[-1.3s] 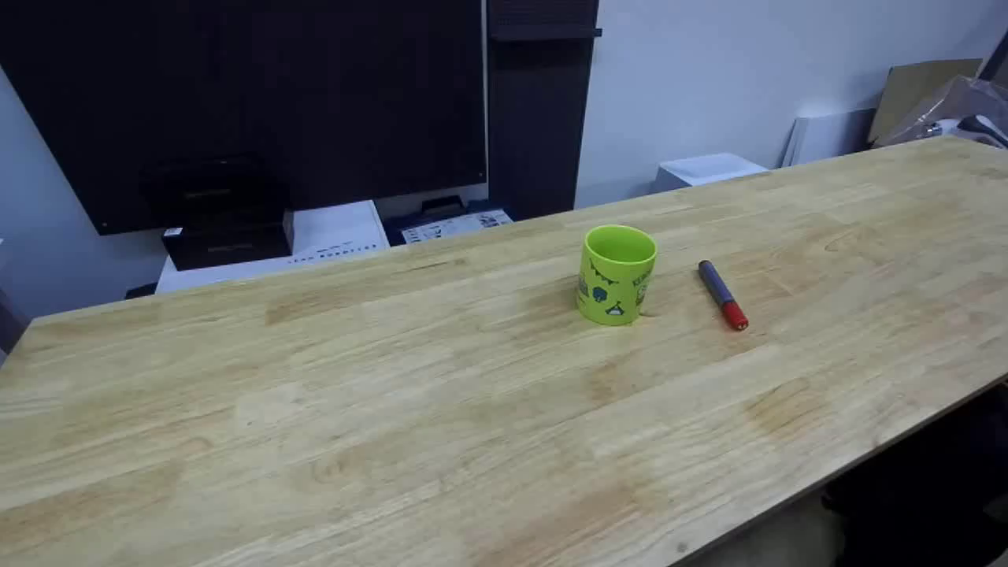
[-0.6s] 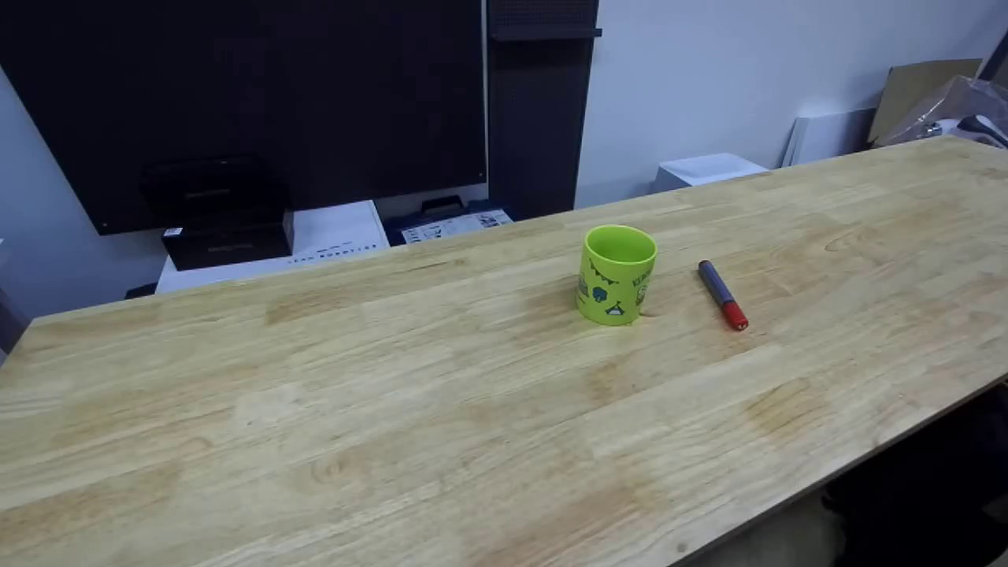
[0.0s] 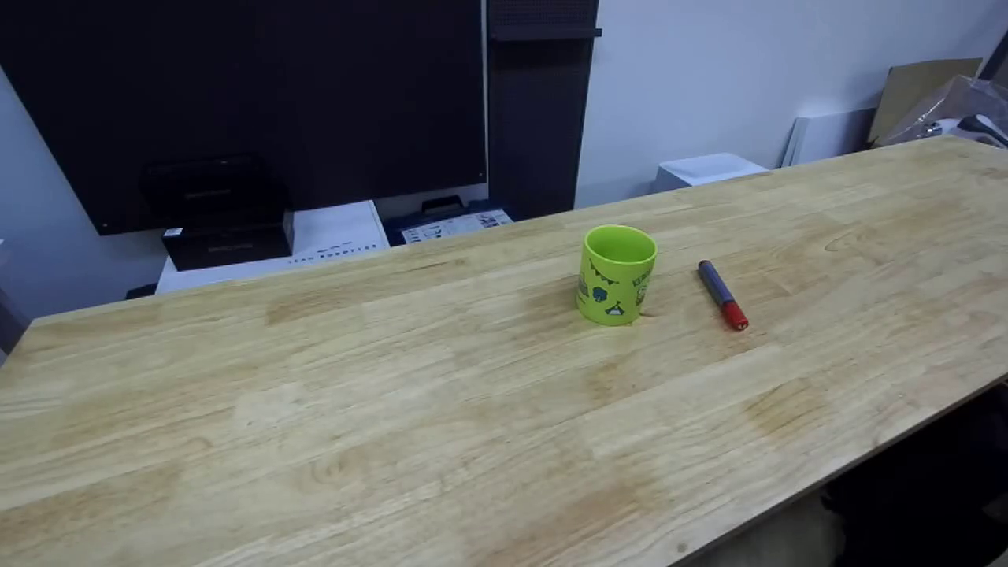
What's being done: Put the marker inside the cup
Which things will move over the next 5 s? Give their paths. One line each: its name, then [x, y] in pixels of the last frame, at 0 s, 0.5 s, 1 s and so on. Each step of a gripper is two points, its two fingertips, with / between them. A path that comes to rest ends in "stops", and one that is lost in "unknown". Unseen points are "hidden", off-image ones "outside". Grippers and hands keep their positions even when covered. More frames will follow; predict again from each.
black two-finger gripper: outside outside outside outside [796, 188]/[895, 194] [755, 213]/[844, 216] [736, 251]/[819, 256] [707, 271]/[784, 276] [702, 275]/[759, 279] [703, 276]/[738, 280] [705, 270]/[722, 273]

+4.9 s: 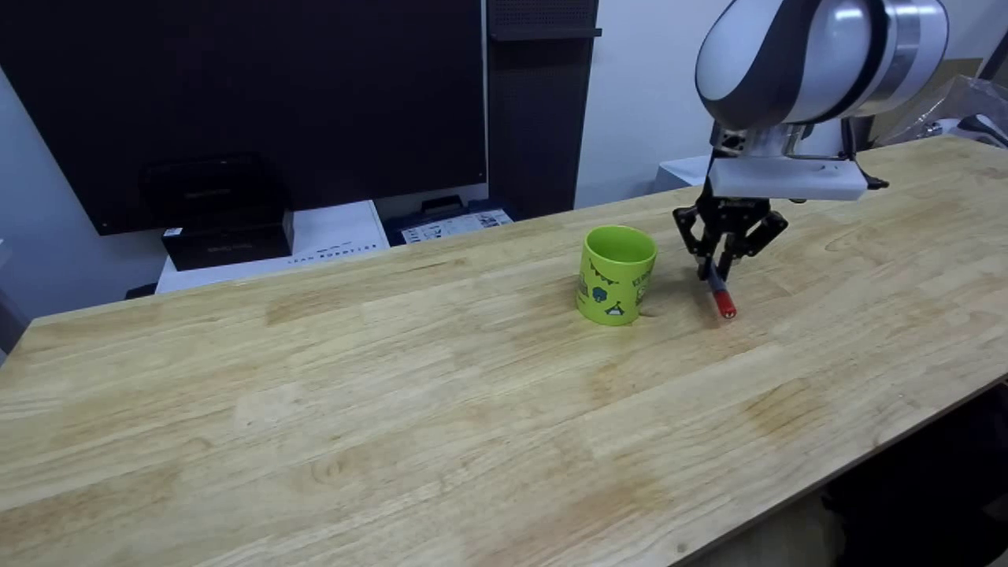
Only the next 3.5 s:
gray marker with red cap: [717, 287] [733, 226] [715, 172] [647, 190] [628, 209] [630, 226] [632, 243] [633, 257]
black two-finger gripper: [704, 277]/[720, 280] [711, 221]/[733, 223] [687, 176]/[713, 175] [623, 196]/[646, 195] [606, 217]/[628, 216] [611, 230]/[636, 229] [615, 242]/[644, 243] [619, 252]/[650, 254]

